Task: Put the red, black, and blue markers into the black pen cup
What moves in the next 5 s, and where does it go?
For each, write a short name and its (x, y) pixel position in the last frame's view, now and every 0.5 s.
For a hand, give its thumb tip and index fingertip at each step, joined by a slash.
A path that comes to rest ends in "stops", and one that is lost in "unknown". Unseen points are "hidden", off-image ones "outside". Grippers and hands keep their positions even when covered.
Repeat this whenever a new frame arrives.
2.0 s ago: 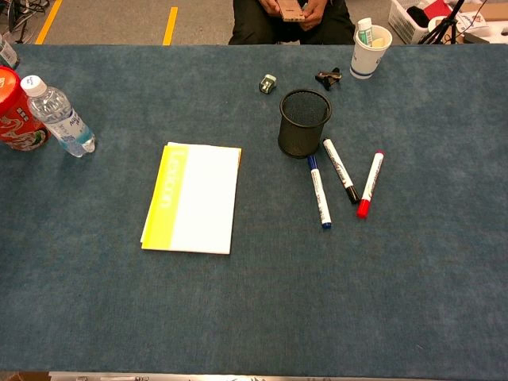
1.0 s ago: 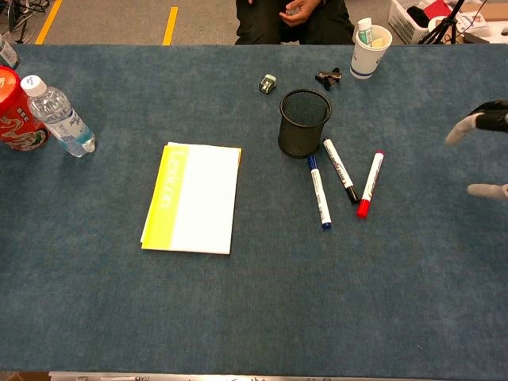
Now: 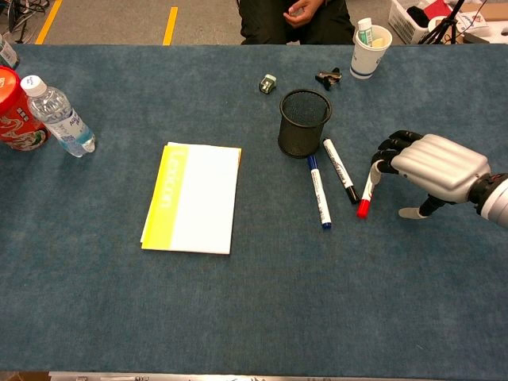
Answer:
red-capped marker: (371, 184) (372, 185) (378, 190) (379, 190) (379, 190) (379, 190) (384, 194) (392, 195) (398, 198) (379, 167) (334, 102)
robot hand: (400, 213)/(375, 182) (391, 210)/(366, 181) (393, 215)/(370, 188) (384, 206)/(366, 188) (384, 212)/(367, 195) (385, 215)/(371, 202) (391, 214)/(376, 202) (387, 213)/(380, 204) (389, 213)/(385, 205) (374, 174)/(371, 164) (332, 102)/(332, 83)

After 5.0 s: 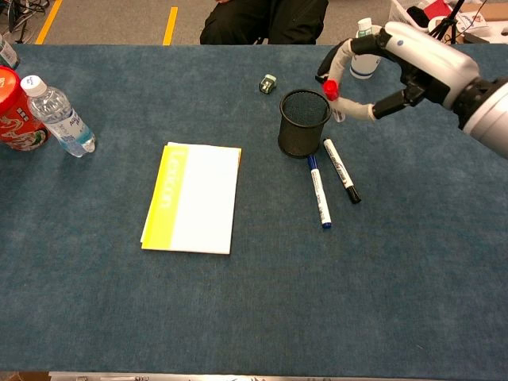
red-capped marker: (334, 102) (293, 93) (295, 121) (301, 123) stops
robot hand: (332, 102)/(332, 83) (289, 90)/(288, 75) (298, 108)/(283, 75) (321, 98)/(295, 43) (363, 178)/(347, 172) (371, 190)/(358, 186) (367, 195)/(350, 188) (363, 196)/(346, 187) (361, 196)/(344, 187) (359, 195)/(343, 187) (357, 193)/(346, 187)

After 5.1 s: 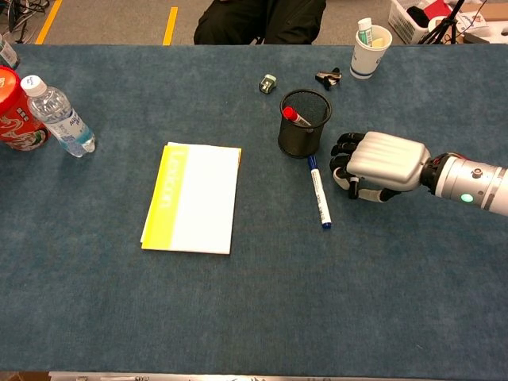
black-capped marker: (354, 169) (362, 169) (360, 149) (347, 86) (311, 81) (307, 97) (300, 108) stops
robot hand: (357, 193)/(347, 187) (357, 190)/(349, 186) (360, 158)/(350, 150) (352, 79)/(344, 70) (315, 71)/(309, 60) (320, 109)/(306, 92) (333, 157)/(306, 126) (347, 201)/(326, 187) (342, 220)/(322, 210) (335, 221)/(317, 213) (334, 220)/(319, 214)

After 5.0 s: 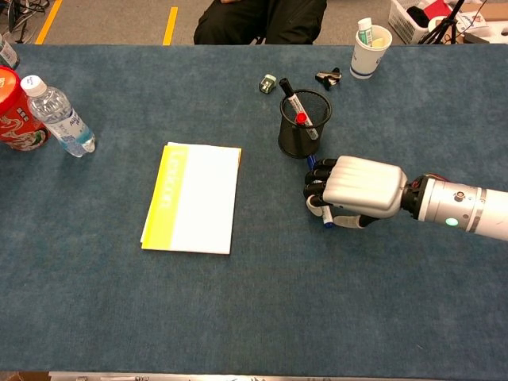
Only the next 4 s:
blue-capped marker: (321, 191) (331, 191) (317, 179) (318, 114) (336, 71) (313, 101) (302, 113) stops
robot hand: (334, 220)/(319, 214) (333, 217)/(325, 212) (323, 203)/(313, 194) (327, 122)/(322, 106) (345, 64)/(344, 50) (325, 86)/(318, 42) (341, 86)/(330, 17) (435, 93)/(424, 41) outside

